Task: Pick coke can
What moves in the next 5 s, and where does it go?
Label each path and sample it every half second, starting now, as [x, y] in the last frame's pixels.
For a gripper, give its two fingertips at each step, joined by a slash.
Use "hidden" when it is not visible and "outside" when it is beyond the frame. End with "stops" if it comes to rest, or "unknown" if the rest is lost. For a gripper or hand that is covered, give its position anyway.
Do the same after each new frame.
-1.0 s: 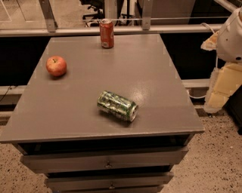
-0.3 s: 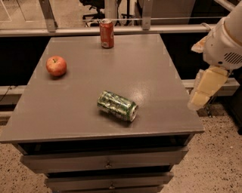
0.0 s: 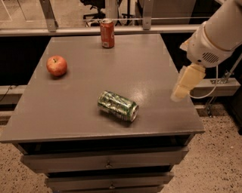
robot gripper: [176, 99]/[174, 94] [165, 93]/[163, 88] [160, 91]/[160, 86] [155, 84]/[155, 79] [150, 75]/[149, 70] [144, 66]/[144, 61] [139, 56]/[138, 51] [130, 54]/[131, 49] [119, 50]/[119, 45] [107, 45]/[109, 40] [102, 43]/[104, 38]

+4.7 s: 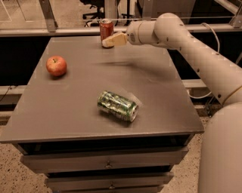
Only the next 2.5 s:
robot gripper: [104, 44]/[106, 39] [101, 42]/[104, 37] [99, 41]/[102, 35] [96, 40]/[100, 34] [96, 38]/[101, 33] [101, 34]/[104, 29]

